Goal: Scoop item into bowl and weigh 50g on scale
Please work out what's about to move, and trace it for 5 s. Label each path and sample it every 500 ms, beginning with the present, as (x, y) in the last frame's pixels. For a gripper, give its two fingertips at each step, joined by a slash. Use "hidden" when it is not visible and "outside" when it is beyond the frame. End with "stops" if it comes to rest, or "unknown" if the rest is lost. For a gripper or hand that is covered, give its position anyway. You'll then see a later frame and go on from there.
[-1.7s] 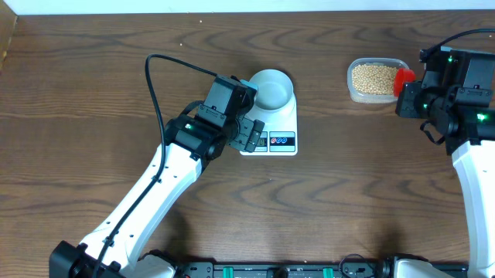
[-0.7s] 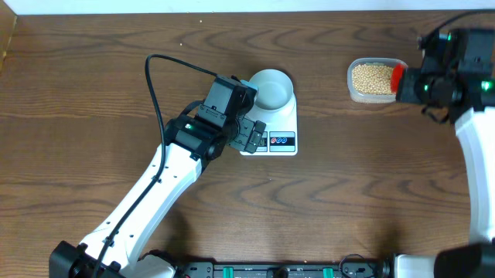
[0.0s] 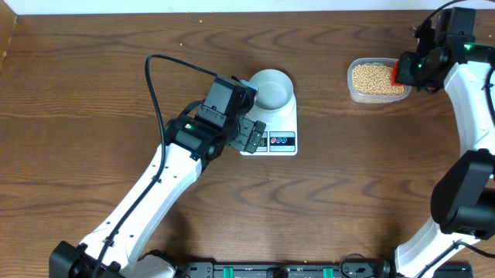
red measuring scoop: (399, 75) (396, 77) (392, 78) (391, 79) (391, 79) (388, 79) (384, 80) (384, 81) (382, 77) (389, 69) (364, 63)
robot's right gripper: (402, 74)/(402, 74) (392, 80)/(392, 80) (390, 80)/(390, 80) (390, 80)/(390, 80) (390, 80)/(390, 80) (386, 81)/(386, 81) (381, 90)/(381, 90) (385, 92)/(385, 92) (386, 86)/(386, 86) (401, 83)/(401, 83) (378, 76)/(378, 76)

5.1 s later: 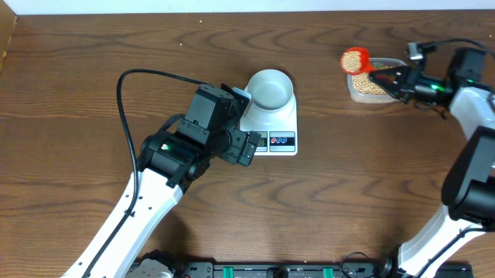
red measuring scoop: (357, 62) (302, 59) (292, 65) (283, 72) (273, 81) (275, 81) (277, 80) (278, 79) (278, 79) (281, 79) (310, 70)
robot's right gripper: (368, 75)/(368, 75) (315, 71)/(315, 71) (292, 83)/(292, 83) (296, 82)/(296, 82) (283, 94)/(283, 94) (279, 93)/(279, 93) (284, 91)/(284, 91) (285, 90)/(285, 90) (285, 91)/(285, 91) (285, 91)/(285, 91) (284, 84)/(284, 84)

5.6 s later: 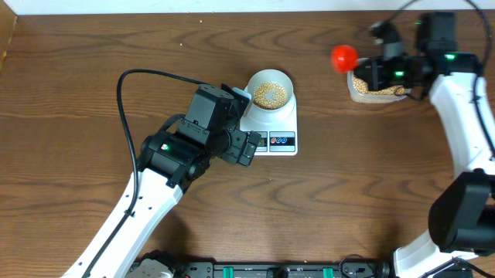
red measuring scoop: (346, 59) (403, 69) (395, 80) (381, 81) (389, 75) (391, 67) (356, 61) (306, 71) (280, 83) (276, 87) (276, 87)
robot's right gripper: (356, 72)/(356, 72) (408, 80)/(408, 80) (398, 90)/(398, 90) (381, 90)/(381, 90) (398, 84)/(398, 84) (404, 78)/(404, 78) (368, 71)/(368, 71) (314, 80)/(314, 80) (292, 91)/(292, 91) (287, 95)/(287, 95) (284, 97)/(284, 97)

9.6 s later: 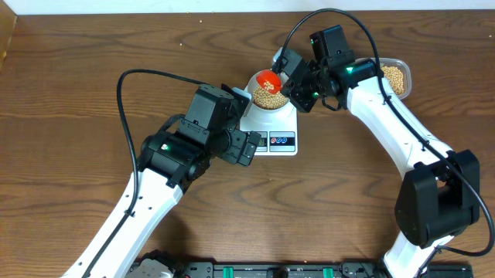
red measuring scoop: (269, 82) (270, 82) (279, 74) (303, 55) (361, 54) (392, 70) (377, 75) (372, 77) (367, 78) (373, 76) (358, 74)
robot's right gripper: (283, 92)/(283, 92) (285, 91)/(285, 91) (285, 90)/(285, 90) (308, 70)/(308, 70) (375, 66)/(375, 66) (395, 83)/(395, 83) (381, 84)/(381, 84) (380, 86)/(380, 86) (367, 89)/(367, 89) (382, 86)/(382, 86) (380, 78)/(380, 78)

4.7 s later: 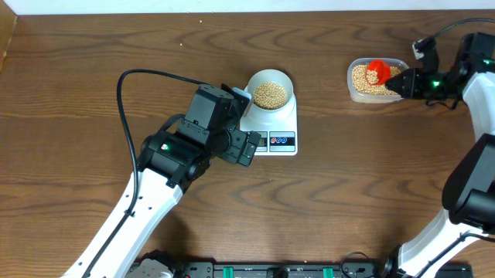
red measuring scoop: (379, 73) (344, 75) (310, 77) (288, 78) (285, 79) (281, 80) (278, 82) stops
robot's right gripper: (387, 83)/(387, 83) (360, 78)/(360, 78) (316, 83)/(316, 83) (294, 92)/(294, 92) (285, 98)/(285, 98) (288, 95)/(288, 95) (287, 92)/(287, 92) stops

